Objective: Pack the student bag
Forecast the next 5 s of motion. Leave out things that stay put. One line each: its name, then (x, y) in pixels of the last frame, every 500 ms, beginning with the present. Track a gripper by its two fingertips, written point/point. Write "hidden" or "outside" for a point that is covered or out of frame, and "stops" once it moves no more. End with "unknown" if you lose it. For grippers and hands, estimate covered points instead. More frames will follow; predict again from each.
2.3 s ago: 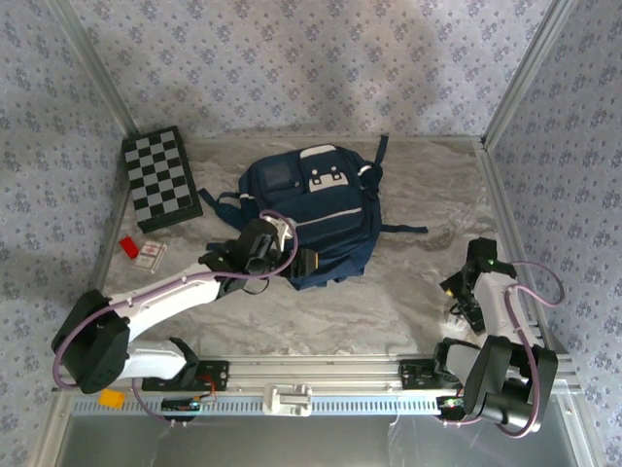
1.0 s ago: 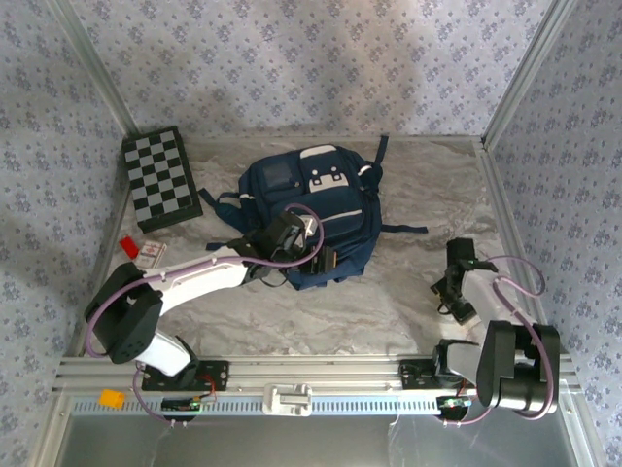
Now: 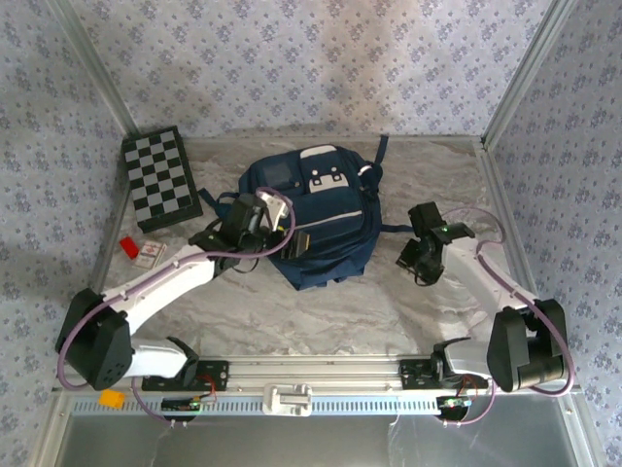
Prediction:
small clear plastic box: hidden (385, 265) (375, 264) (345, 233) (324, 213) (318, 213) hidden hidden hidden hidden hidden
left gripper: (308, 250)/(310, 234) (323, 257)/(329, 249) (309, 225)/(315, 218) (316, 213)/(319, 205) (320, 207)/(322, 198) (320, 211)/(322, 199) (309, 222)/(308, 207) (280, 234)/(290, 220) (278, 237)/(292, 220) (286, 237)/(300, 219) (284, 236)/(297, 217)
right gripper: (398, 263)/(410, 270) (371, 257)/(382, 263) (363, 258)/(375, 262) (341, 225)/(354, 237) (326, 204)/(341, 219) (324, 203)/(337, 216) (338, 222)/(347, 233) (330, 241)/(338, 250) stops

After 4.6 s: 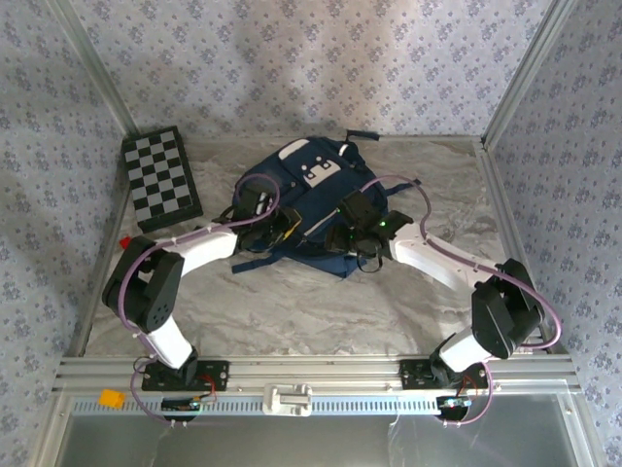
navy blue backpack: (314, 203) (313, 203) (314, 203) (318, 202) (319, 203) (319, 203) (313, 203) (311, 202) (309, 201) (301, 202) (297, 202)
left gripper: (288, 237)/(301, 219) (283, 235)/(296, 216) (289, 235)/(301, 218) (289, 230)/(300, 210) (289, 231)/(303, 211) (289, 231)/(304, 212) (279, 217)/(293, 204) (280, 222)/(292, 210) (285, 234)/(296, 220) (260, 228)/(271, 216) (250, 222)/(262, 209)
right gripper: (326, 244)/(333, 253) (328, 245)/(336, 254) (328, 246)/(336, 255) (294, 239)/(301, 250) (280, 233)/(287, 244) (277, 233)/(283, 243) (309, 252)/(315, 261) (314, 256)/(320, 265) (310, 255)/(316, 265) (333, 242)/(339, 250) (305, 243)/(313, 254)

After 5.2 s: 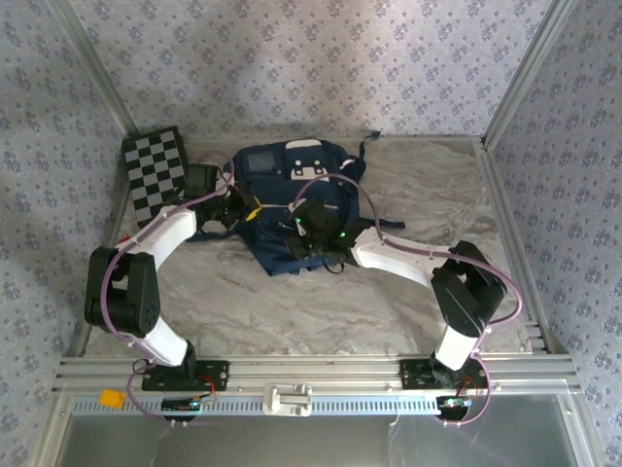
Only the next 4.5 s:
navy blue backpack: (295, 201) (295, 201) (295, 200) (290, 196) (288, 192) stops
left gripper: (249, 220)/(261, 207) (249, 219)/(261, 207) (249, 219)/(261, 206) (236, 207)/(253, 193) (254, 210)/(273, 188) (271, 229)/(288, 197) (273, 233)/(283, 208) (269, 226)/(277, 209) (221, 219)/(225, 204) (206, 235)/(206, 219)
right gripper: (288, 245)/(296, 258) (284, 239)/(294, 255) (280, 234)/(292, 251) (295, 228)/(304, 244) (299, 227)/(305, 241) (294, 229)/(300, 242) (295, 230)/(301, 243) (304, 220)/(310, 233) (356, 212)/(361, 225) (400, 225)/(401, 238)

